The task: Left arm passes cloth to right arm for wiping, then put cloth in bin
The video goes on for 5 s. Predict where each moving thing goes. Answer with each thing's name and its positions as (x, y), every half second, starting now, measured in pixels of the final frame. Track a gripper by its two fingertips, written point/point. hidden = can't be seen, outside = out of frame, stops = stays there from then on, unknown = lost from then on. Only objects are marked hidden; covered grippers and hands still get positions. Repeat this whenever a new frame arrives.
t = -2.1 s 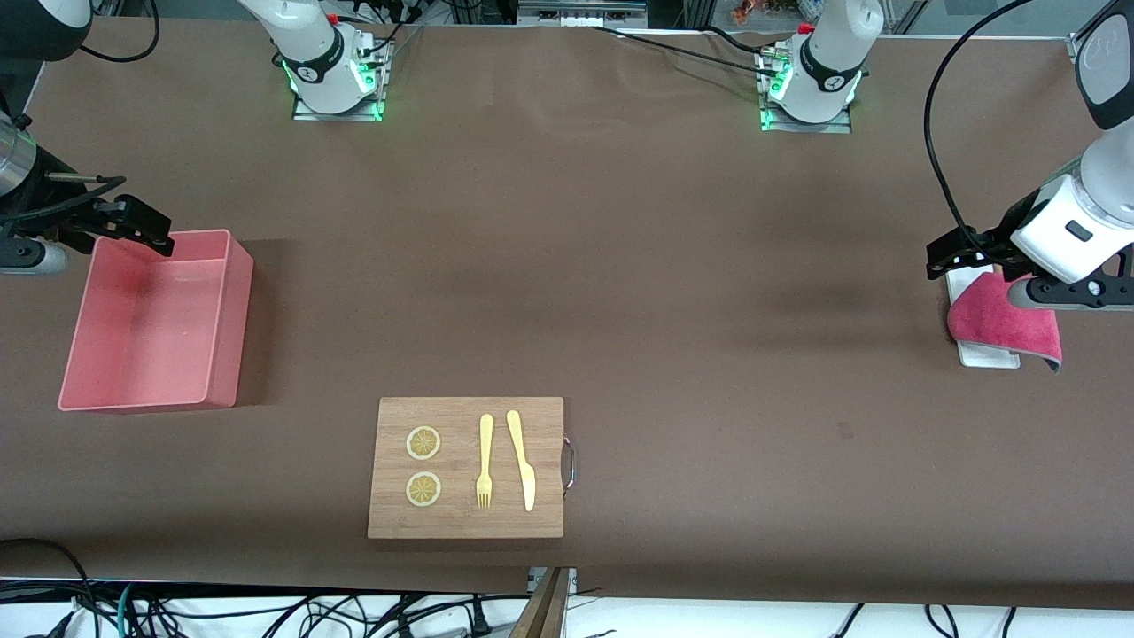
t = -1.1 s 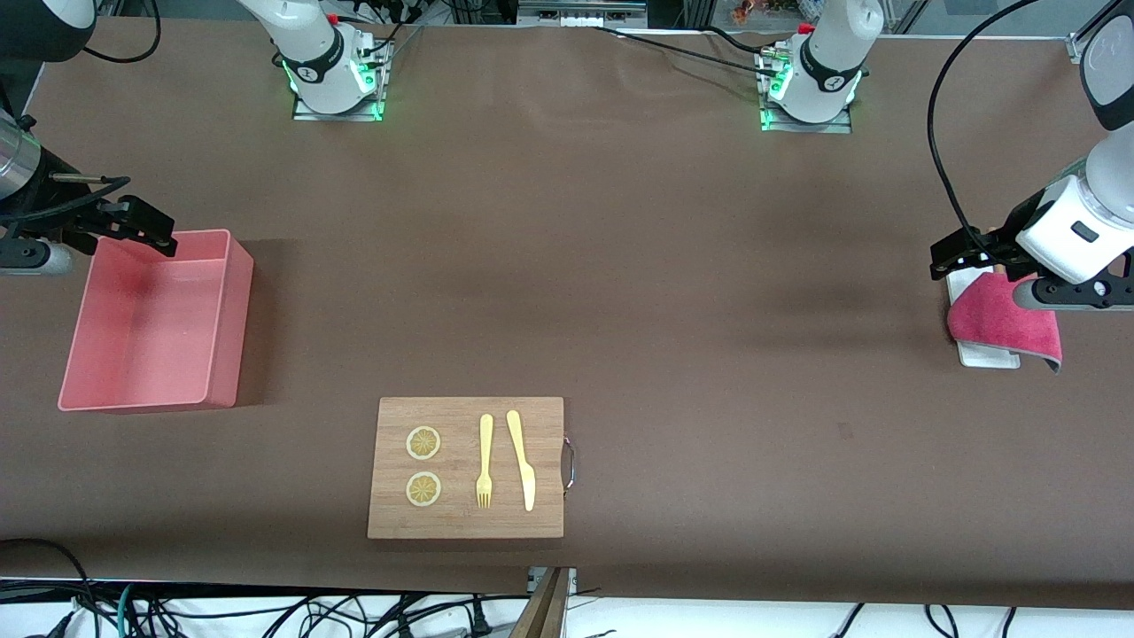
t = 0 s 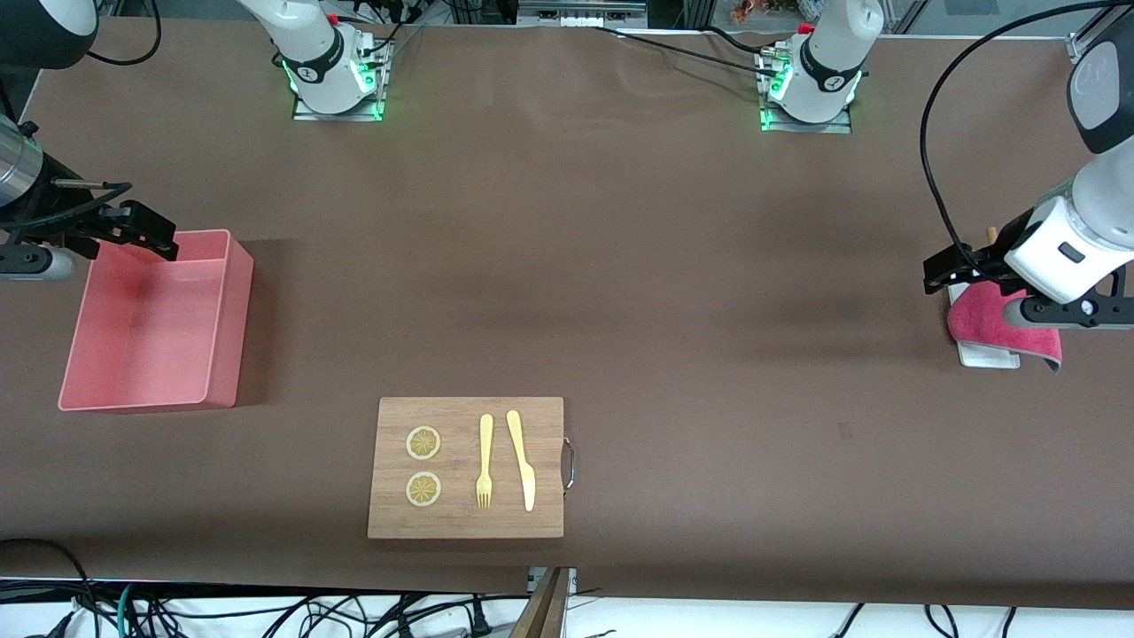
robot's left gripper: (927, 287)/(997, 288) (927, 294)/(996, 295) (932, 274)/(1002, 275) (945, 257)/(1016, 267) (980, 266)/(1056, 272) (1019, 314)/(1086, 316) (1027, 327)/(1086, 332) (1023, 326)/(1074, 332) (1020, 327)/(1061, 332) (1031, 324)/(1065, 328) (1039, 323)/(1059, 327)

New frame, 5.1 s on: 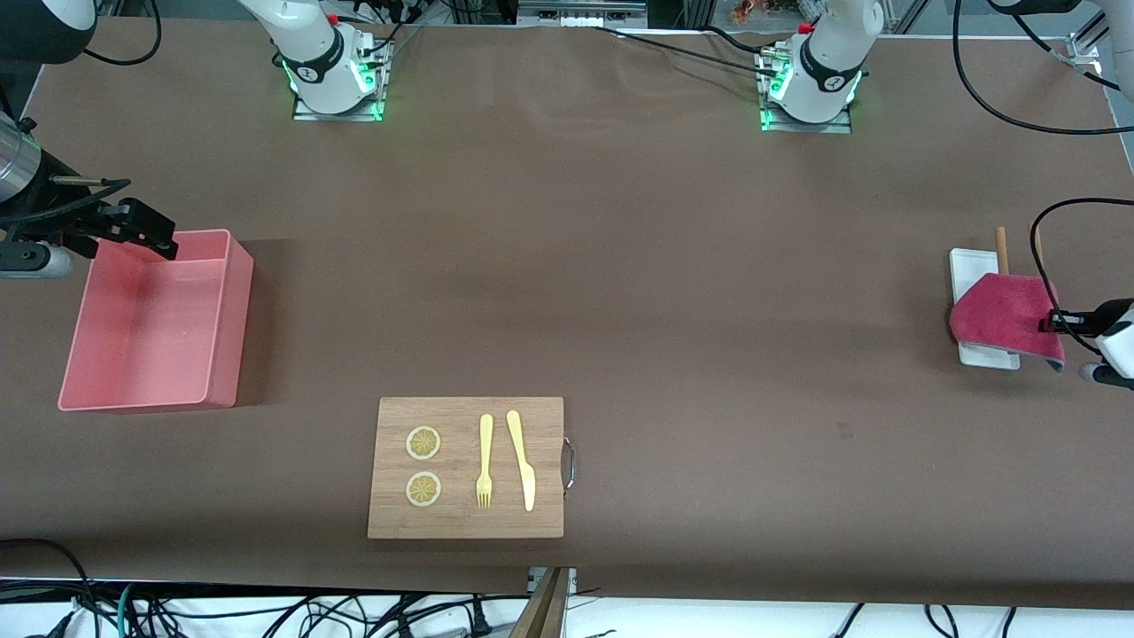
pink cloth: (1006, 314) (1013, 321) (1008, 325) (943, 314) (788, 282) (609, 241) (536, 254) (491, 263) stops
robot's left gripper: (1043, 325)/(1054, 327) (1053, 328)/(1055, 328) (1045, 336)/(1047, 336) (975, 319)/(977, 319) (797, 288)/(800, 288) (612, 248)/(614, 247) (516, 255)/(517, 253) (484, 260)/(485, 258) stops
robot's right gripper: (98, 252)/(171, 253) (98, 252)/(171, 253) (98, 252)/(171, 253) (99, 252)/(172, 254) (133, 263)/(201, 263) (202, 256)/(263, 264) (277, 237)/(325, 265) (350, 238)/(375, 287) (393, 267)/(408, 320) (403, 291)/(416, 343) (433, 265)/(454, 315)

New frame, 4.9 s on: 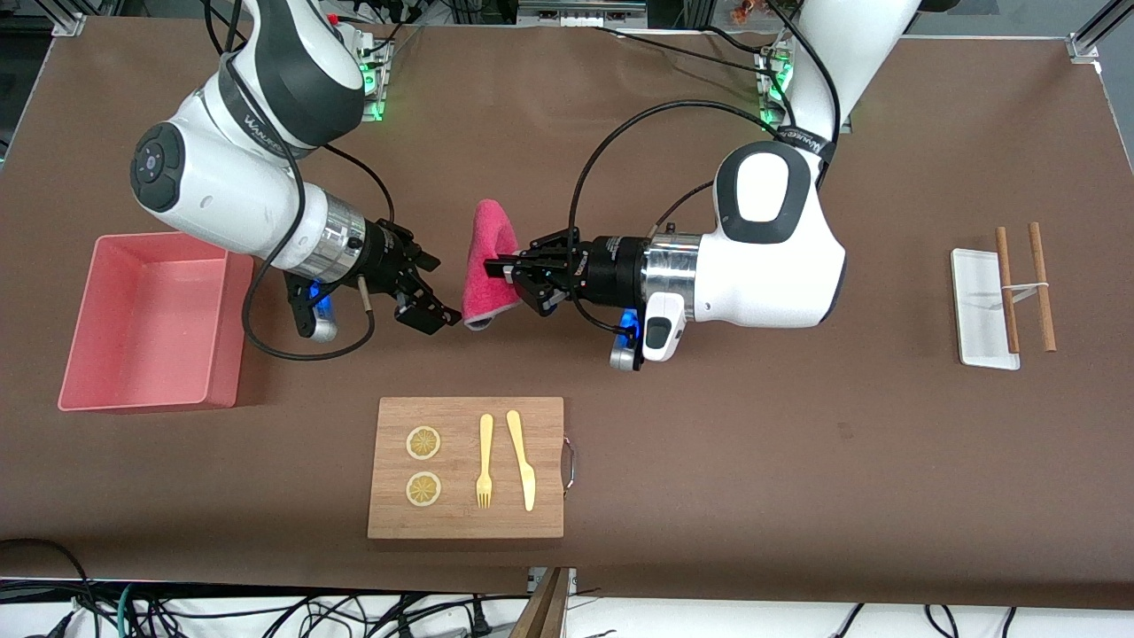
pink cloth: (489, 262) (491, 264) (482, 258) (473, 251) (471, 250) (472, 249) (477, 245) (476, 252) (469, 303) (461, 300) (488, 293)
robot's left gripper: (487, 264)/(488, 262) (488, 265)/(489, 263) (476, 252)/(477, 251) (466, 236)/(468, 235) (468, 238)/(470, 237) (467, 237)/(469, 237) (467, 237)/(469, 237) (467, 237)/(469, 237) (466, 252)/(493, 245) (655, 290)/(694, 278) (840, 315)/(884, 313)
robot's right gripper: (434, 268)/(454, 318) (408, 272)/(426, 324) (417, 255)/(435, 309) (400, 278)/(412, 333) (437, 297)/(452, 349) (458, 283)/(478, 332) (472, 287)/(481, 302) (471, 297)/(472, 297) (459, 302)/(459, 303) (457, 302)/(458, 303) (490, 297)/(490, 298)

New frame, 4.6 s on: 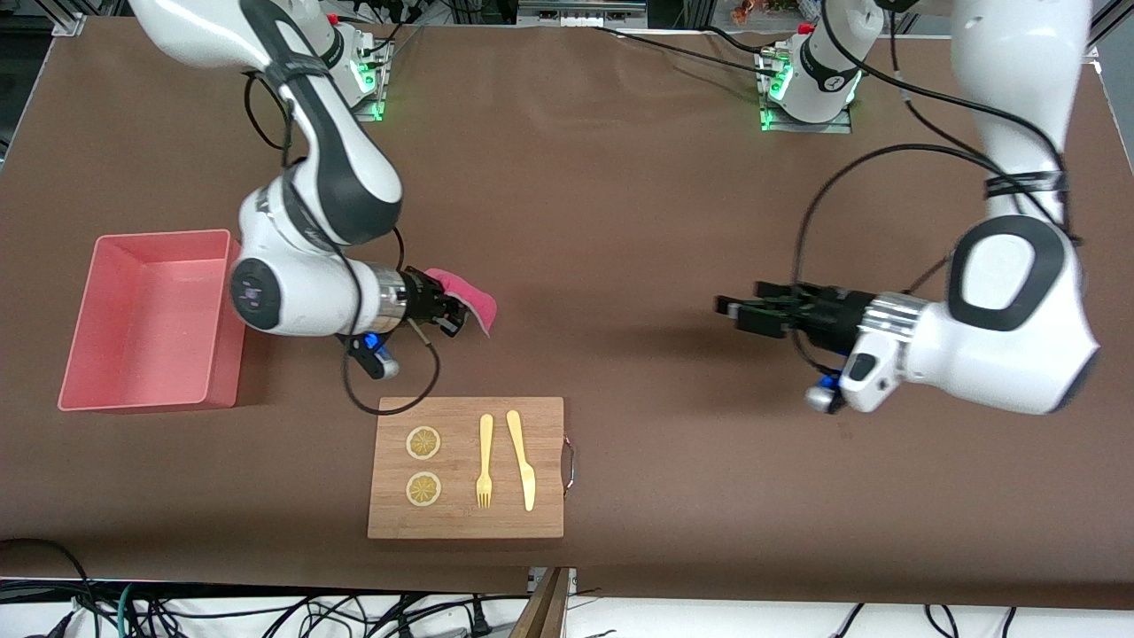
pink cloth: (459, 299) (497, 291) (518, 286) (487, 296) (408, 315) (359, 316) (396, 311) (474, 300) (523, 291) (470, 312) (369, 321)
robot's left gripper: (709, 299)/(745, 285) (891, 320)/(937, 323) (974, 324)/(1012, 333) (965, 325)/(966, 325) (942, 340)/(943, 341) (944, 348)/(945, 348) (953, 348)/(953, 348) (965, 343)/(966, 344) stops
robot's right gripper: (462, 302)/(463, 303) (499, 297)/(500, 298) (531, 287)/(532, 288) (458, 329)/(458, 330) (374, 336)/(375, 337) (315, 335)/(316, 335) (405, 334)/(406, 334) (496, 328)/(497, 328) (538, 322)/(539, 322) (452, 341)/(453, 341) (338, 338)/(339, 338)

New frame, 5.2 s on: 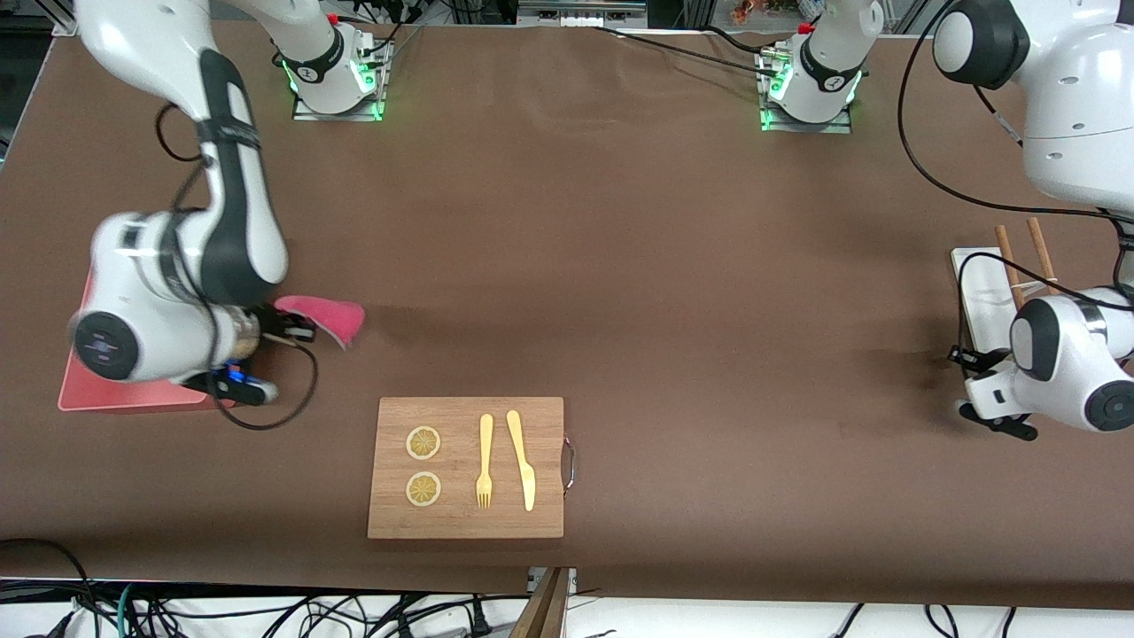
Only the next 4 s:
pink cloth: (321, 319) (204, 275) (154, 273) (172, 304) stops
robot's left gripper: (952, 354)/(967, 360) (918, 352)/(971, 375) (903, 201)/(983, 219) (943, 165)/(1022, 176) (935, 223)/(1008, 230) (936, 243)/(1008, 249) (962, 246)/(1033, 249) (964, 257)/(1035, 260) (954, 270)/(1024, 274)
robot's right gripper: (299, 315)/(300, 315) (165, 267)/(166, 267) (109, 265)/(110, 265) (91, 291)/(127, 289) (61, 306)/(124, 302) (86, 279)/(155, 289) (78, 244)/(154, 246) (59, 211)/(135, 213) (79, 208)/(152, 213)

